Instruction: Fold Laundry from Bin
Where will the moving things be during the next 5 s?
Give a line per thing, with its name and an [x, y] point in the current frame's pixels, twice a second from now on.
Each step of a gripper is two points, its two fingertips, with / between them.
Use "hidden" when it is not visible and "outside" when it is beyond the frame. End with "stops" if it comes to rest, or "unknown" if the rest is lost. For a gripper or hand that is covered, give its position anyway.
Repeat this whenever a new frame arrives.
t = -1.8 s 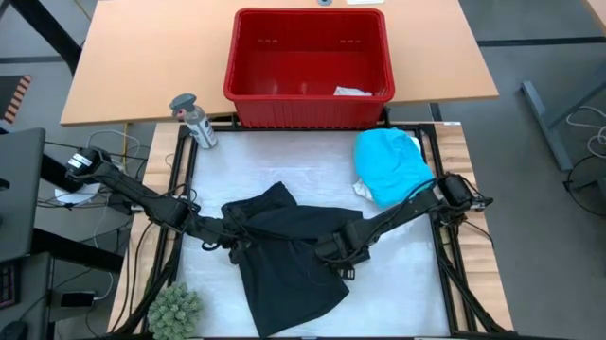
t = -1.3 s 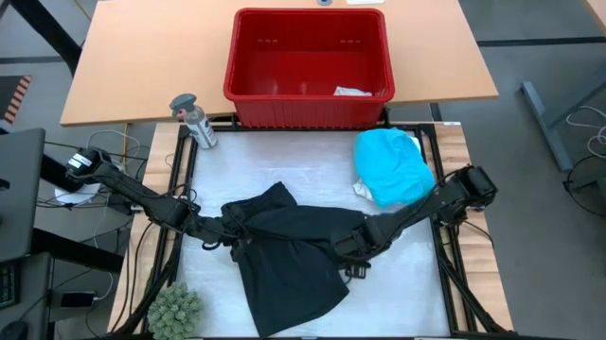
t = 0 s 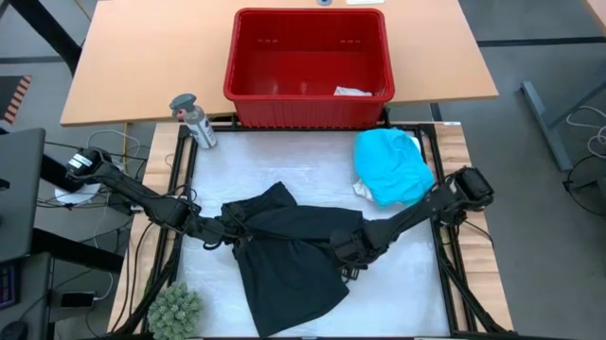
black shorts: [290, 257] [293, 259] [294, 259] [294, 259] [294, 259] [294, 259] [293, 259] [291, 260] [286, 263] [282, 267] [279, 269]
robot's left gripper: [260, 236]/[260, 236] [260, 236]/[260, 236] [260, 234]/[260, 234] [259, 234]/[259, 234] [259, 234]/[259, 234] [259, 234]/[259, 234] [259, 234]/[259, 234] [260, 233]/[260, 233] [260, 229]/[260, 229] [261, 227]/[261, 227] [262, 220]/[262, 220]
robot's right gripper: [348, 251]/[348, 250] [356, 263]/[356, 262] [347, 257]/[350, 246] [343, 246]/[345, 235] [340, 246]/[341, 237] [347, 244]/[349, 237] [346, 236]/[346, 236] [329, 244]/[329, 244] [302, 274]/[302, 274] [277, 303]/[277, 303] [260, 293]/[260, 291]

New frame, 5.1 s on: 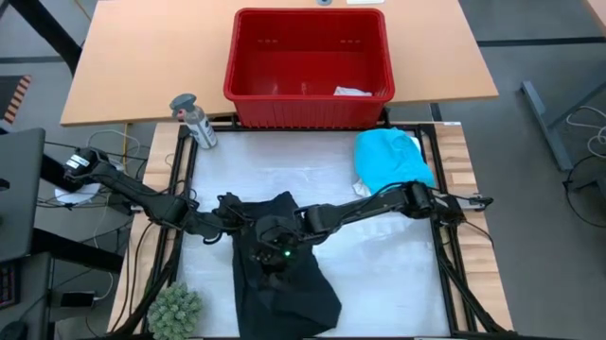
robot's left gripper: [261, 220]/[261, 220] [254, 212]/[254, 212] [237, 220]/[237, 220] [244, 223]/[247, 226] [235, 220]/[244, 224] [233, 219]/[243, 223] [238, 228]/[247, 231] [233, 230]/[243, 232] [236, 229]/[247, 231] [238, 229]/[246, 230] [247, 229]/[247, 229]
robot's right gripper: [258, 292]/[257, 290] [258, 291]/[255, 281] [308, 237]/[309, 227] [344, 196]/[346, 185] [357, 192]/[360, 181] [357, 191]/[359, 180] [357, 192]/[359, 181] [357, 192]/[359, 181] [358, 195]/[360, 183] [359, 201]/[360, 190] [359, 201]/[360, 190]

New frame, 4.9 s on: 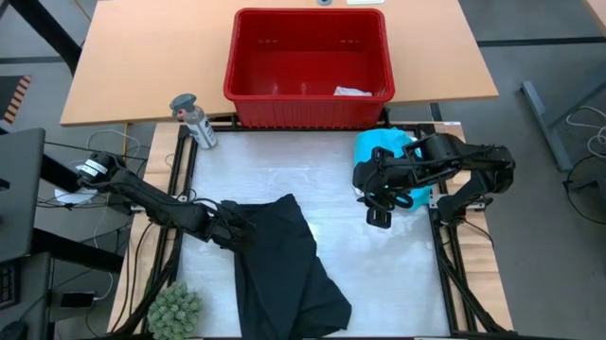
black shorts: [283, 273] [283, 273] [271, 270] [268, 270] [268, 270] [268, 270] [270, 271] [278, 267] [287, 258] [291, 251] [291, 251]
robot's left gripper: [246, 229]/[247, 229] [246, 227]/[246, 227] [225, 216]/[225, 216] [210, 222]/[215, 225] [197, 218]/[205, 226] [229, 220]/[230, 221] [219, 233]/[219, 234] [238, 231]/[238, 231] [262, 203]/[262, 203] [269, 165]/[269, 165] [230, 225]/[230, 225]
robot's right gripper: [359, 201]/[360, 190] [359, 201]/[360, 190] [359, 201]/[360, 190] [360, 205]/[361, 193] [360, 205]/[361, 193] [360, 205]/[361, 193] [359, 205]/[361, 194] [358, 205]/[360, 194] [332, 223]/[333, 211] [319, 215]/[321, 204] [324, 227]/[325, 215]

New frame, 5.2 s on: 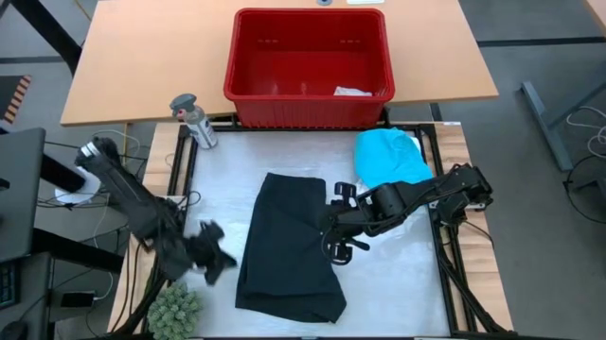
robot's left gripper: [237, 260]/[238, 263] [240, 285]/[243, 295] [245, 287]/[248, 298] [246, 282]/[249, 294] [247, 282]/[250, 294] [250, 285]/[251, 291] [244, 305]/[244, 305] [252, 295]/[252, 295] [252, 293]/[252, 293] [234, 313]/[234, 313] [238, 305]/[238, 305]
robot's right gripper: [324, 229]/[326, 218] [326, 231]/[327, 219] [327, 233]/[328, 222] [327, 234]/[328, 222] [329, 233]/[330, 221] [329, 233]/[331, 221] [316, 230]/[318, 219] [261, 204]/[261, 203] [262, 200]/[262, 199] [266, 196]/[266, 196] [268, 196]/[268, 196]

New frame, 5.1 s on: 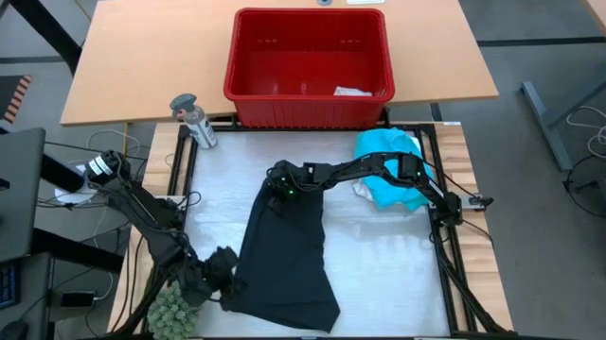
robot's left gripper: [246, 289]/[246, 289] [254, 257]/[254, 259] [249, 250]/[250, 259] [240, 266]/[237, 275] [236, 259]/[227, 269] [238, 252]/[228, 261] [243, 257]/[234, 263] [242, 257]/[232, 262] [243, 260]/[234, 264] stops
robot's right gripper: [268, 195]/[268, 195] [259, 185]/[260, 183] [348, 227]/[342, 215] [368, 255]/[364, 241] [349, 263]/[340, 255] [328, 268]/[319, 263] [328, 274]/[318, 271] stops

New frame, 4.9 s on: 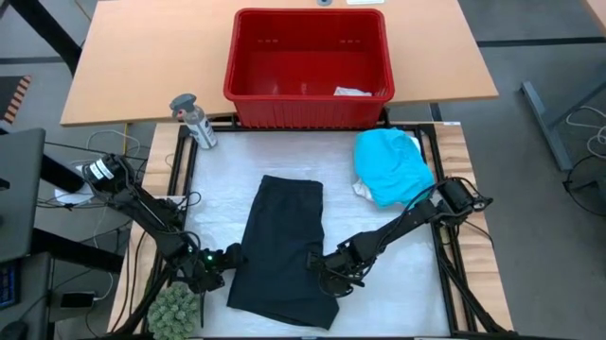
robot's left gripper: [247, 261]/[238, 264] [244, 262]/[240, 264] [246, 264]/[246, 264] [253, 263]/[253, 263] [247, 266]/[244, 271] [252, 260]/[246, 269] [253, 263]/[245, 270] [249, 259]/[241, 264] [250, 262]/[243, 267] stops

